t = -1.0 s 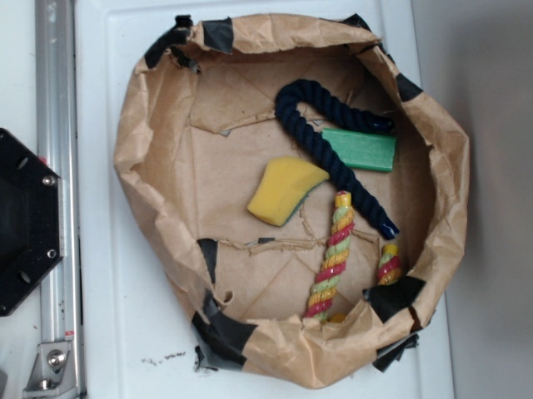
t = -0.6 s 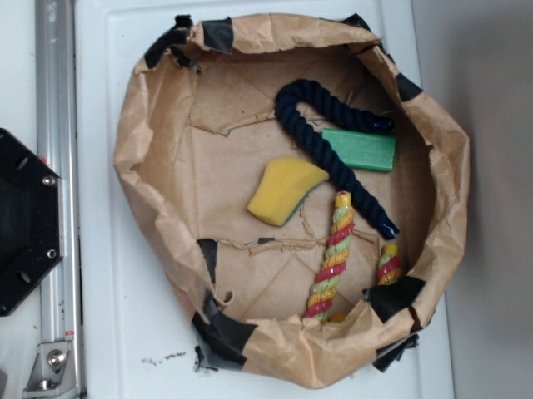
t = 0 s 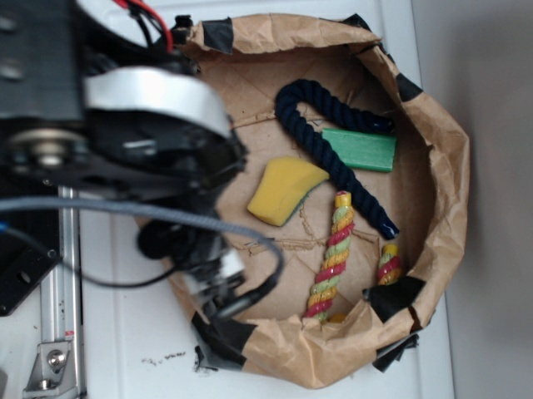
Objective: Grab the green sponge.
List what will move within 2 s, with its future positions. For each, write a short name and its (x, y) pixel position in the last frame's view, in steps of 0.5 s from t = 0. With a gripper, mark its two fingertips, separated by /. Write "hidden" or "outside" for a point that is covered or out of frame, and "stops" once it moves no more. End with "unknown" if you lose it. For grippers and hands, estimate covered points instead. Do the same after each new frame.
multicolored rope: (344, 266) (344, 266) (350, 268) (355, 268) (356, 268)
black robot gripper: (162, 229)/(200, 179) (232, 213)/(273, 161) (296, 204)/(326, 154) (298, 188)/(318, 154) (271, 158)/(291, 129)

